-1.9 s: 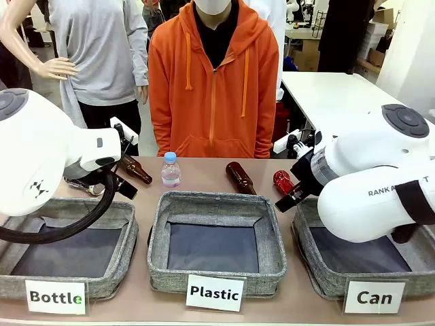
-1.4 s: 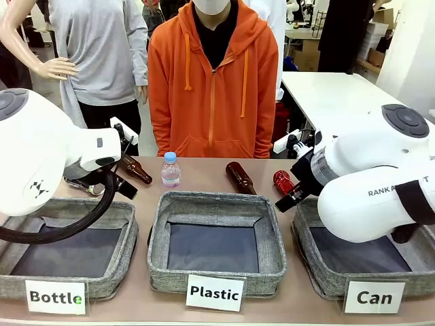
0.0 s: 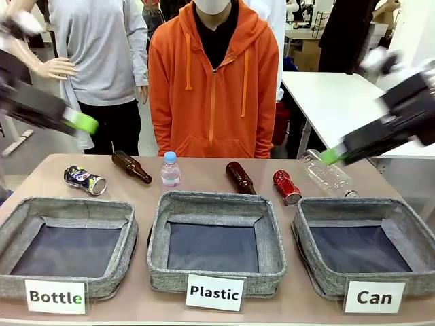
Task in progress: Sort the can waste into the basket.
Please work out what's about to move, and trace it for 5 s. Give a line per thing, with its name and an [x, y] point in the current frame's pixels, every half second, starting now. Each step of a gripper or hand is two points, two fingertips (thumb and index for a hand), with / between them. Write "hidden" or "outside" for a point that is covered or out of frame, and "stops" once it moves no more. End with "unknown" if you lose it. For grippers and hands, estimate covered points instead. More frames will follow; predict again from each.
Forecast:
brown glass bottle: [241, 179] [241, 179] [241, 179] [241, 179] [241, 179] [240, 160] [146, 158] [100, 209] [97, 231] [100, 240] [100, 240]
hand on the left: outside outside [173, 156]/[167, 162] [202, 162]/[198, 173] [232, 168]/[229, 184] [245, 150]/[245, 167] [161, 147]/[152, 159] [113, 200]/[89, 214] [112, 200]/[92, 218] [128, 179]/[117, 198] [167, 149]/[162, 158]
robot's left gripper: [86, 126]/[74, 129] outside outside outside outside [20, 145]/outside [44, 141]/[19, 141] outside outside outside outside
robot's right gripper: [348, 161]/[330, 157] outside outside outside stops

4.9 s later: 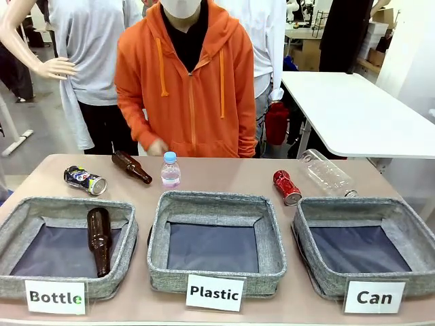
small plastic bottle with blue cap: [171, 178] [171, 178] [171, 178] [171, 178] [171, 178] [171, 178] [176, 165] [189, 174] [206, 223] [214, 235] [212, 247]
hand on the left: [167, 149]/[162, 158] outside outside [177, 149]/[172, 156] [184, 137]/[181, 142] [184, 145]/[179, 147] [184, 146]/[177, 142] [202, 154]/[201, 152] [227, 213]/[236, 224] [233, 174]/[238, 182] [202, 150]/[200, 155]
robot's left gripper: outside [17, 153]/outside [74, 163]/[50, 155] [79, 163]/[55, 156] [83, 170]/[78, 154] [55, 179]/[77, 161] [57, 178]/[83, 160] [58, 183]/[83, 164] [48, 176]/[73, 154] [64, 187]/[89, 169] [69, 184]/[93, 169]

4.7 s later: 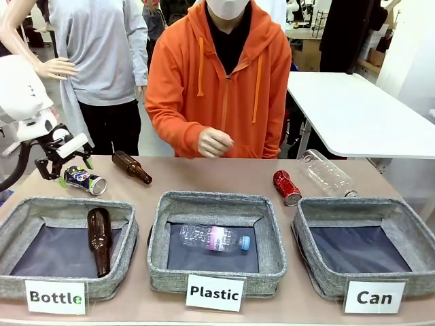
black Pepsi can: [86, 180] [86, 180] [86, 180] [87, 179] [83, 174] [82, 163] [88, 167] [117, 156] [265, 161] [392, 174] [418, 213]
small plastic bottle with blue cap: [214, 238] [211, 252] [211, 261] stops
large clear plastic bottle: [328, 175] [328, 175] [328, 175] [328, 175] [328, 175] [328, 175] [328, 175] [328, 175] [299, 157] [267, 147] [234, 168]
hand on the left: [229, 141]/[232, 146] [184, 156]/[179, 162] outside outside outside outside outside outside outside outside outside
hand on the right: outside outside outside outside outside [256, 156]/[261, 163] [289, 145]/[300, 154] [309, 173]/[342, 173] [282, 155]/[311, 161] [253, 143]/[277, 154] [224, 151]/[241, 161]
robot's left gripper: [66, 186]/[91, 170] [73, 185]/[95, 170] [84, 183]/[91, 179] [85, 183]/[90, 180] [74, 180]/[84, 174] [83, 185]/[90, 173] [83, 180]/[89, 168] [121, 167]/[126, 156] [266, 149]/[267, 138] [409, 198]/[399, 188] [432, 209]/[421, 198]

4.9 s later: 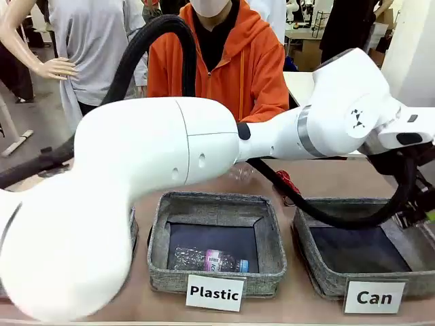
black Pepsi can: [423, 209] [399, 227] [376, 245] [358, 259] stops
large clear plastic bottle: [235, 164] [227, 188] [220, 212] [213, 231] stops
hand on the left: outside outside outside outside outside outside outside outside [173, 146]/[167, 151] [162, 151]/[153, 158] [148, 158]/[136, 166]
hand on the right: [224, 152]/[242, 163] [221, 145]/[235, 155] [218, 137]/[227, 147] [220, 134]/[226, 145] [233, 152]/[238, 160] outside outside outside outside outside outside
robot's left gripper: outside/[427, 204] [433, 213]/[419, 198] [431, 213]/[412, 193] [429, 209]/[407, 186] [401, 142]/[368, 134] [298, 107]/[267, 116] [138, 128]/[126, 153] [6, 166]/[7, 194] [50, 148]/[48, 175] [45, 148]/[43, 176] [46, 149]/[44, 176]
robot's right gripper: outside outside outside outside outside [434, 174]/outside [385, 174]/[387, 139] [386, 164]/[393, 126] [382, 166]/[388, 129] [380, 167]/[385, 130] [335, 144]/[312, 132]

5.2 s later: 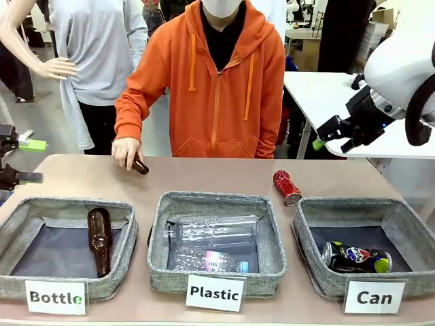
dented red can: [287, 187] [287, 187] [287, 187] [287, 187] [287, 187] [287, 188] [288, 186] [292, 174] [314, 153] [354, 182] [366, 192]
brown glass bottle: [131, 160] [100, 163] [76, 213] [70, 241] [66, 240] stops
hand on the left: [142, 161]/[129, 169] [113, 165]/[90, 173] [91, 221]/[62, 226] [89, 228]/[65, 244] [112, 163]/[100, 175] [171, 153]/[166, 160] outside outside outside outside outside
robot's left gripper: [46, 149]/[44, 176] [46, 149]/[44, 176] outside outside outside [56, 175]/[44, 197] [50, 171]/[39, 194] stops
robot's right gripper: [341, 152]/[315, 147] [336, 161]/[309, 157] [313, 168]/[289, 165] [307, 174]/[282, 174] [301, 186]/[275, 188] [294, 190]/[273, 192] [289, 193]/[283, 194] [289, 190]/[282, 191] [312, 150]/[305, 153] [361, 199]/[361, 205] [362, 197]/[360, 210]

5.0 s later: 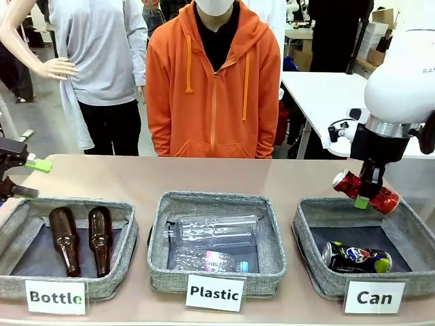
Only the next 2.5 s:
dented red can: [366, 192] [336, 230] [343, 240] stops
robot's right gripper: [362, 197]/[360, 210] [359, 194]/[357, 209] [358, 190]/[356, 209] [367, 189]/[365, 180] [377, 189]/[381, 166] [377, 187]/[381, 167]

